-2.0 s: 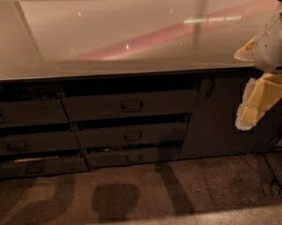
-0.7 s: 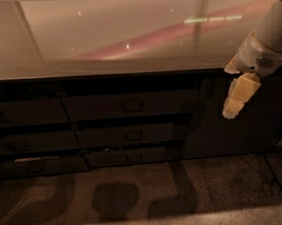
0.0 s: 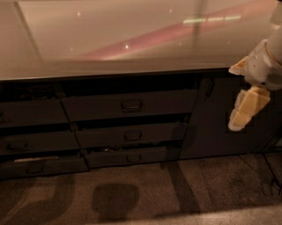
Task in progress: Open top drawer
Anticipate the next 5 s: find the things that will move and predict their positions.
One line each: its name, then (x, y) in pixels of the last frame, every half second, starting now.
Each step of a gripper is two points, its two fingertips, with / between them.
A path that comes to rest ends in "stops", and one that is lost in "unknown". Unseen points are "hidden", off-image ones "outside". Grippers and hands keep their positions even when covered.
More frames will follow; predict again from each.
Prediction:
robot gripper: (230, 71)/(234, 129) (234, 75)/(235, 141) (232, 75)/(233, 140) (227, 75)/(229, 140) (221, 75)/(224, 141) (218, 77)/(225, 140) (218, 79)/(230, 138) (214, 81)/(225, 138) (207, 91)/(217, 141) (203, 99)/(212, 145) (203, 103)/(214, 153)

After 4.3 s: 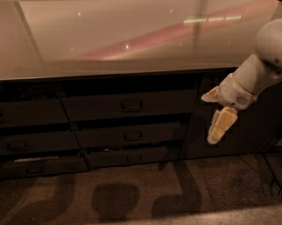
robot gripper: (203, 98)/(212, 142) (203, 101)/(213, 150) (204, 105)/(215, 158) (204, 107)/(216, 162) (206, 104)/(216, 158) (207, 101)/(215, 152) (207, 96)/(212, 144) (206, 94)/(210, 139) (207, 95)/(210, 139) (205, 96)/(208, 138) (199, 97)/(202, 137)

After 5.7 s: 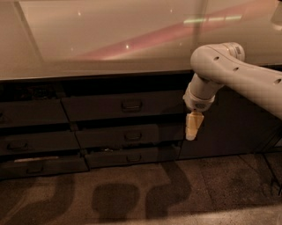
robot gripper: (184, 98)/(190, 139) (183, 98)/(191, 139) (182, 101)/(194, 140) (181, 99)/(194, 140) (181, 97)/(193, 141) (182, 96)/(192, 141) (183, 95)/(192, 142) (187, 90)/(193, 132) (185, 87)/(191, 128) (181, 86)/(186, 125) (176, 85)/(182, 123)

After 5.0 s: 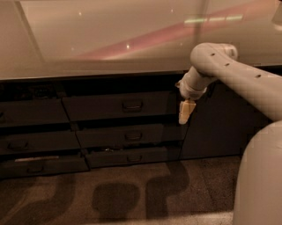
robot gripper: (176, 85)/(182, 123) (172, 88)/(180, 125) (169, 91)/(178, 127) (172, 97)/(183, 132) (170, 95)/(182, 130) (168, 91)/(179, 128) (166, 88)/(177, 126) (167, 87)/(177, 123) (169, 86)/(177, 122) (171, 87)/(178, 122) (174, 87)/(179, 123)

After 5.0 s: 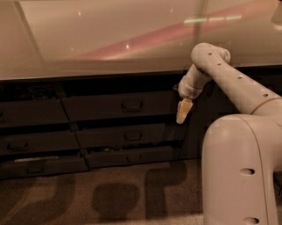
dark gray drawer: (130, 105) (130, 105) (130, 105) (130, 105) (130, 105) (130, 105) (130, 105) (130, 106) (130, 109) stops
robot gripper: (174, 87)/(179, 123) (174, 88)/(178, 121) (174, 88)/(175, 116) (173, 89)/(174, 109) (173, 89)/(174, 106) (173, 89)/(174, 105) (173, 89)/(174, 105) (173, 91)/(175, 103) (174, 94)/(175, 102) stops

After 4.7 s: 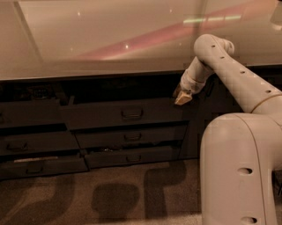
robot gripper: (173, 96)/(175, 104) (173, 96)/(175, 104) (176, 97)/(178, 103) (181, 98)/(182, 102) (190, 96)/(192, 99) (193, 116)/(195, 120) (194, 123)/(196, 127) (193, 121)/(195, 125) (193, 107)/(196, 123) (193, 102)/(195, 108) (193, 97)/(195, 100)

